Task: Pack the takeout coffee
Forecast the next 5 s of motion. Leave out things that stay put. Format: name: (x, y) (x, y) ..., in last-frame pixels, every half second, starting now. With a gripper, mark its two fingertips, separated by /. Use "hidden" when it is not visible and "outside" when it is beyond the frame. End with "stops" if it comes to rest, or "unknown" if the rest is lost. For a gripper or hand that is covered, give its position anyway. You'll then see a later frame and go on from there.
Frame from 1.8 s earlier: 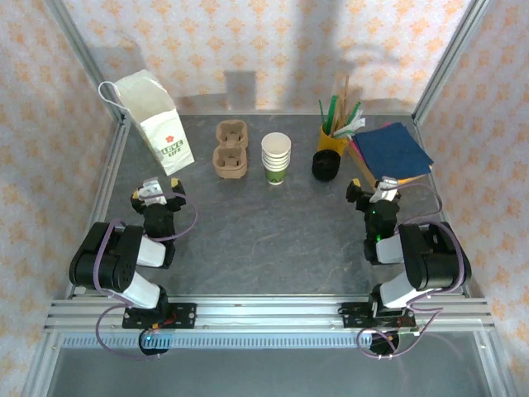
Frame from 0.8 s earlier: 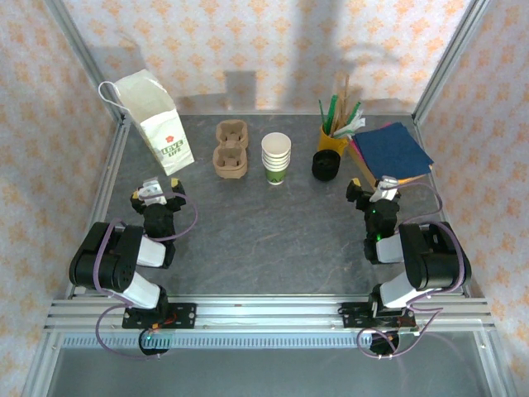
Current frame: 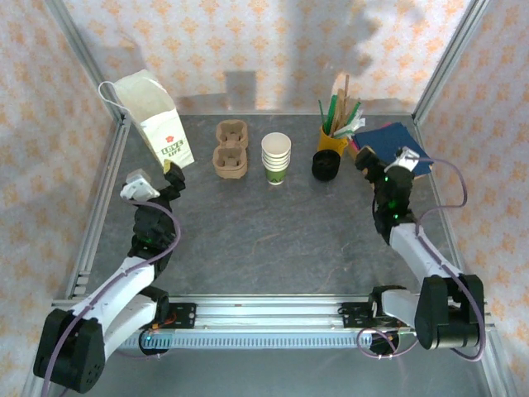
green paper cup: (276, 151) (276, 151) (276, 151) (276, 151) (278, 148) (281, 141) (285, 135) (289, 184) (281, 206) (282, 216) (282, 216)
robot's left gripper: (137, 175)/(165, 161) (184, 170)/(211, 161) (190, 170)/(218, 163) (190, 171)/(218, 164) (189, 172)/(218, 164) (189, 172)/(217, 164) (178, 171)/(207, 161) stops
robot's right gripper: (368, 150)/(392, 163) (307, 132)/(329, 142) (290, 137)/(302, 141) (289, 143)/(295, 145) (289, 146)/(290, 146) (288, 138)/(288, 138) (303, 121)/(303, 121) (308, 185)/(308, 185) (294, 201)/(294, 201) (297, 209)/(297, 209) (292, 204)/(299, 205)

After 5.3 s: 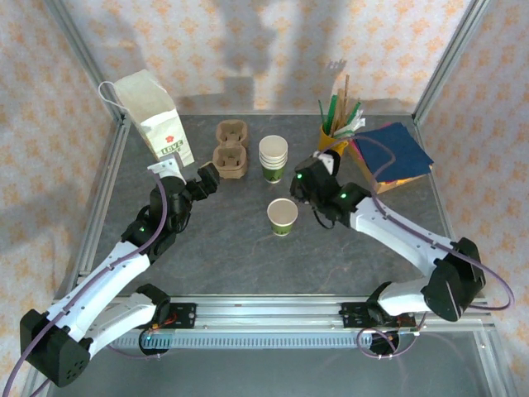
black cup lid: (326, 161) (326, 161) (326, 161) (326, 161) (326, 161) (325, 161) (324, 156) (323, 151) (317, 150) (307, 152) (286, 165)
robot's left gripper: (180, 174)/(209, 164) (180, 174)/(209, 164) (180, 173)/(208, 164) (180, 173)/(208, 164) (180, 173)/(208, 164) (180, 173)/(208, 164) (180, 173)/(208, 164) (180, 173)/(208, 164) (178, 171)/(206, 161) (196, 158)/(223, 152) (244, 162)/(261, 160)
robot's right gripper: (298, 183)/(310, 186) (334, 160)/(348, 168) (327, 157)/(338, 164) (328, 158)/(339, 164) (329, 160)/(337, 165) (330, 160)/(336, 164) (331, 160)/(334, 161) (332, 159)/(333, 160) (337, 140)/(337, 140) (333, 143)/(333, 143) (291, 168)/(291, 168)

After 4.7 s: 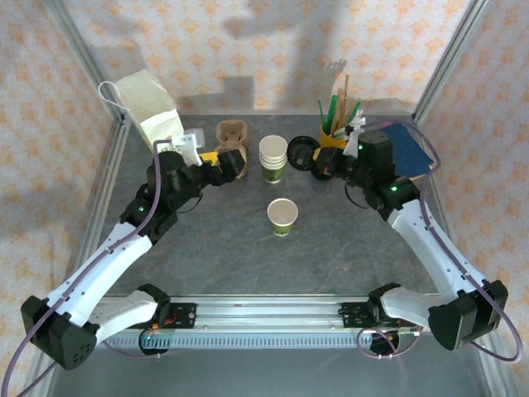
black cup lid: (303, 153) (271, 175) (271, 175) (271, 175) (264, 171) (256, 173) (255, 183) (254, 193) (253, 196) (252, 188) (251, 181)
robot's left gripper: (217, 153)/(241, 151) (252, 169)/(266, 167) (262, 171)/(267, 170) (263, 171)/(266, 170) (255, 169)/(257, 168) (249, 173)/(251, 172) (248, 187)/(250, 186) (245, 198)/(246, 197) (244, 200)/(246, 200) (240, 201)/(245, 198) (205, 177)/(220, 168)
robot's right gripper: (318, 154)/(318, 154) (285, 172)/(285, 172) (282, 173)/(282, 173) (280, 171)/(285, 171) (292, 154)/(306, 149) (289, 181)/(300, 167) (279, 200)/(283, 182) (271, 210)/(270, 195) (266, 206)/(266, 199) (264, 203)/(264, 203) (263, 200)/(263, 200)

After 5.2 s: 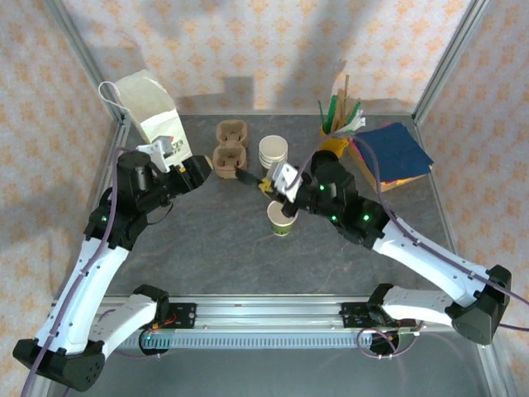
black cup lid: (250, 179) (267, 183) (283, 187) (286, 205) (287, 212) (285, 212) stops
robot's left gripper: (193, 170)/(209, 161) (186, 174)/(202, 167) (192, 180)/(207, 172) (196, 183)/(210, 175) (196, 184)/(210, 176) (196, 184)/(210, 176) (196, 184)/(210, 176) (196, 184)/(210, 176) (199, 185)/(213, 177) (223, 193)/(241, 188) (247, 199)/(265, 198)
robot's right gripper: (263, 184)/(263, 184) (270, 165)/(270, 165) (294, 183)/(294, 183) (297, 203)/(297, 203) (299, 210)/(299, 210) (298, 211)/(299, 212) (297, 214)/(299, 216) (297, 215)/(300, 218) (295, 213)/(303, 220) (296, 205)/(305, 210) (298, 206)/(307, 212)

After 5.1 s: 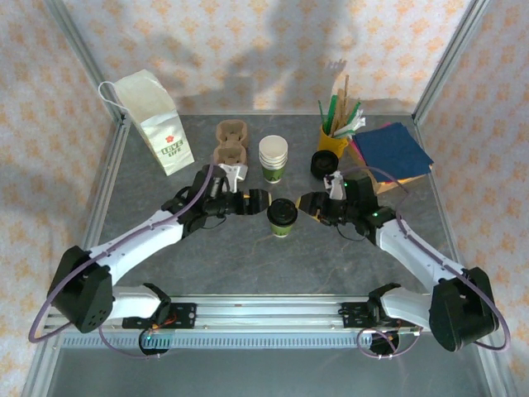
robot's left gripper: (251, 199)/(270, 198) (258, 203)/(276, 203) (260, 204)/(276, 204) (260, 208)/(276, 207) (260, 210)/(275, 209) (261, 211)/(276, 210) (260, 211)/(275, 210) (260, 210)/(275, 210) (259, 211)/(273, 211) (258, 208)/(274, 208) (205, 172)/(223, 167)
robot's right gripper: (297, 205)/(306, 210) (296, 208)/(304, 213) (292, 211)/(300, 216) (292, 212)/(300, 217) (291, 213)/(300, 218) (291, 212)/(299, 218) (289, 209)/(298, 215) (291, 208)/(299, 212) (291, 206)/(299, 211) (292, 196)/(302, 201) (283, 190)/(299, 193)

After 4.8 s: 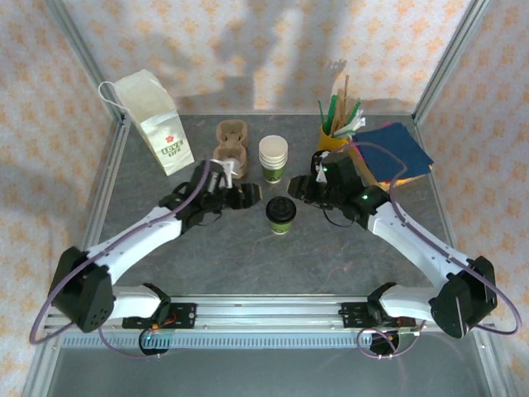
green paper cup: (281, 217) (281, 217) (281, 217) (281, 217) (281, 217) (280, 216) (283, 213) (320, 202) (352, 194) (368, 192) (369, 193)
black cup lid: (281, 209) (281, 209) (281, 209) (281, 209) (281, 209) (280, 209) (284, 206) (321, 195) (354, 187) (371, 185) (373, 185)
robot's left gripper: (242, 193)/(259, 192) (194, 181)/(214, 174) (194, 185)/(214, 178) (195, 186)/(214, 179) (195, 189)/(214, 183) stops
robot's right gripper: (290, 188)/(302, 192) (275, 195)/(297, 197) (273, 208)/(298, 207) (270, 208)/(294, 207) (270, 210)/(293, 208) (269, 211)/(293, 208) (271, 210)/(293, 207) (306, 196)/(327, 198) (350, 183)/(370, 189) (365, 180)/(386, 189) (365, 179)/(390, 188)

